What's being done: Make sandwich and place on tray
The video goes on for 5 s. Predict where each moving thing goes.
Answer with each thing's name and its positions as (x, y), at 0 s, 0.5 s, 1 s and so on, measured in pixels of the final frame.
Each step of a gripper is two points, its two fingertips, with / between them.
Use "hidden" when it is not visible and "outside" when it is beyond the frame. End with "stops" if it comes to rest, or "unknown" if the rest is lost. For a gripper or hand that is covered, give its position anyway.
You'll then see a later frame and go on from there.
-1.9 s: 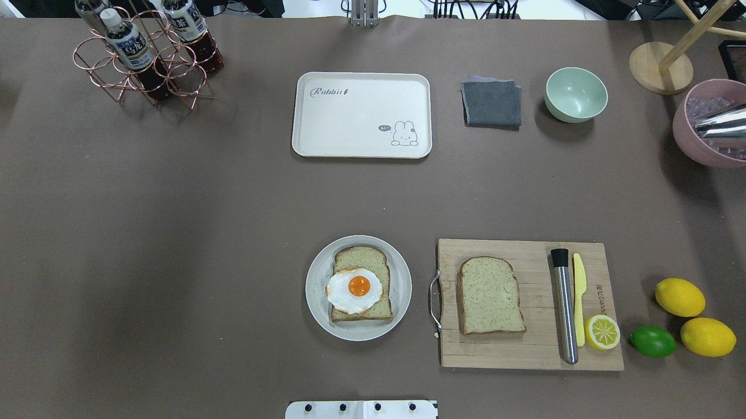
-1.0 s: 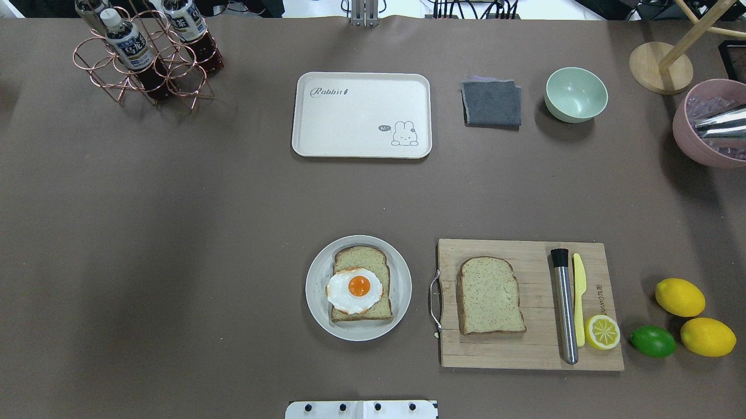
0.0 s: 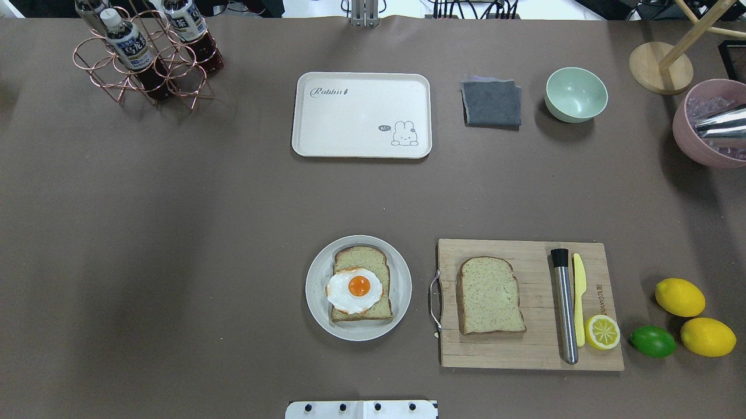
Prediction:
robot's left gripper: outside outside outside outside outside outside outside (21, 145)/(60, 144) (77, 146)/(115, 142) (100, 143)/(138, 136) (105, 142)/(145, 135)
robot's right gripper: outside outside outside outside outside outside outside outside (660, 146)/(703, 146) (586, 202)/(629, 202) (516, 262)/(560, 262)

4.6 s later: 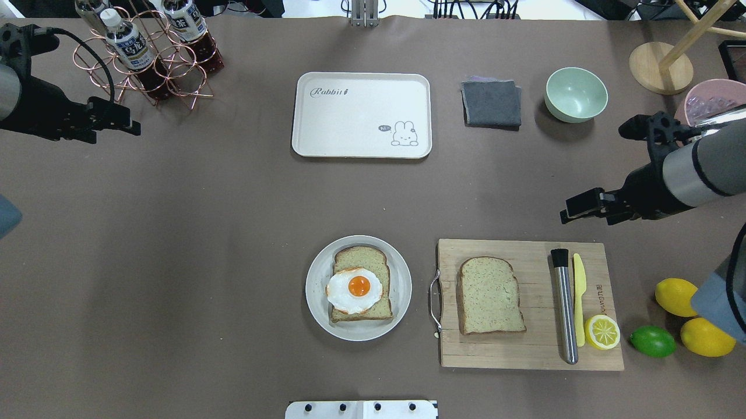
plain bread slice: (491, 296) (491, 296) (491, 296) (491, 296) (491, 296) (487, 295) (481, 294) (475, 294) (450, 283) (411, 272) (382, 274)
robot's right gripper: (567, 216)/(612, 217) (508, 270)/(552, 270) (489, 293)/(531, 291) (492, 296)/(525, 294) (495, 295)/(526, 293) (500, 296)/(514, 296) (501, 292)/(505, 292) (494, 286)/(496, 286) (474, 275)/(476, 275) (437, 265)/(438, 266) (401, 271)/(403, 272)

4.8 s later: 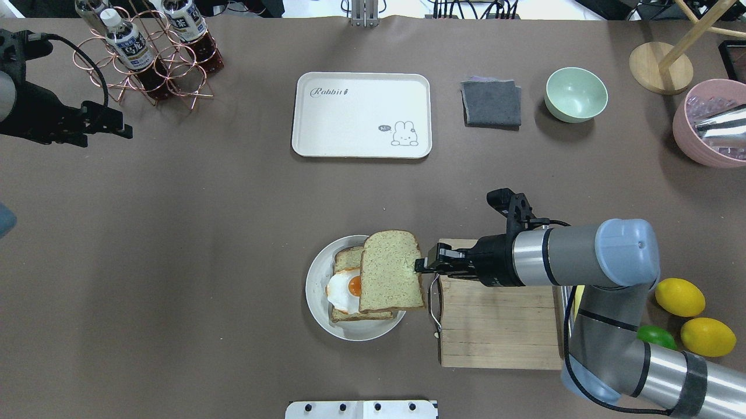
plain bread slice: (390, 272) (374, 275) (358, 278) stops
robot's left gripper: (94, 146)/(133, 139) (90, 149)/(130, 142) (90, 150)/(130, 142) (91, 149)/(131, 142) (93, 148)/(133, 140) (128, 155)/(167, 144) (231, 209)/(270, 195) (278, 257)/(315, 246) (291, 269)/(314, 263) (292, 276)/(315, 270) (293, 284)/(317, 279)
robot's right gripper: (419, 266)/(420, 267) (386, 273)/(388, 273) (377, 272)/(379, 273) (385, 280)/(387, 281) (382, 260)/(403, 269) (426, 202)/(459, 221) (531, 164)/(564, 184) (596, 152)/(628, 173) (605, 155)/(636, 174) stops

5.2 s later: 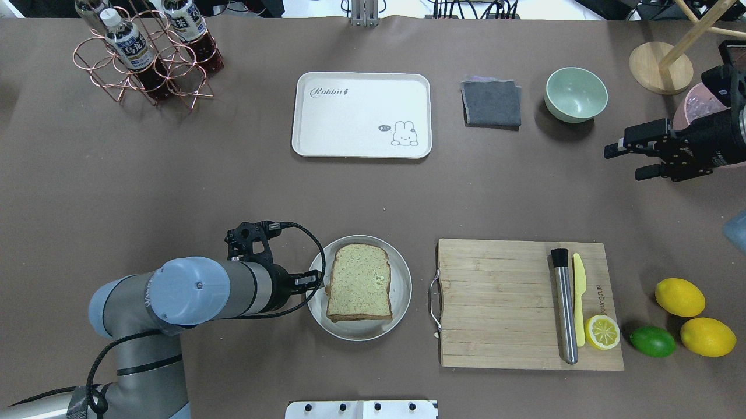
plain bread slice: (359, 282) (359, 282) (360, 283) (361, 274) (363, 260) (363, 214) (366, 152) (368, 96) (365, 97) (365, 105) (364, 106)
round white plate: (358, 287) (358, 287) (360, 290) (361, 281) (361, 267) (362, 221) (365, 159) (365, 103) (362, 103) (361, 110) (361, 112)
bread slice with egg topping: (361, 284) (361, 284) (362, 286) (363, 279) (364, 266) (365, 220) (368, 159) (369, 103) (366, 103) (365, 110) (364, 112)
robot's left gripper: (295, 289)/(318, 284) (299, 297)/(321, 293) (312, 297)/(313, 297) (311, 287)/(312, 287) (313, 269)/(314, 268) (314, 215)/(315, 215) (324, 159)/(325, 158) (327, 128)/(328, 128) (325, 132)/(326, 131) (329, 140)/(330, 138) (314, 140)/(332, 119)

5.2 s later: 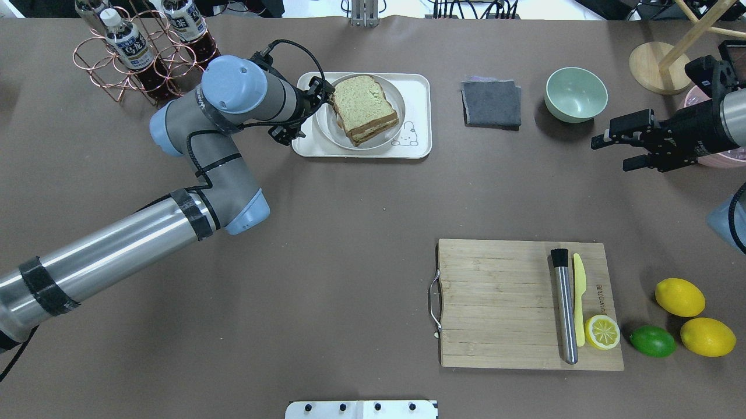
robot's left gripper: (305, 135)/(329, 109) (284, 139)/(313, 111) (219, 140)/(260, 121) (114, 131)/(160, 122) outside/(45, 133) outside outside outside outside outside outside
robot's right gripper: (592, 147)/(624, 166) (603, 136)/(635, 156) (634, 129)/(670, 145) (694, 145)/(739, 151) outside outside outside outside stops

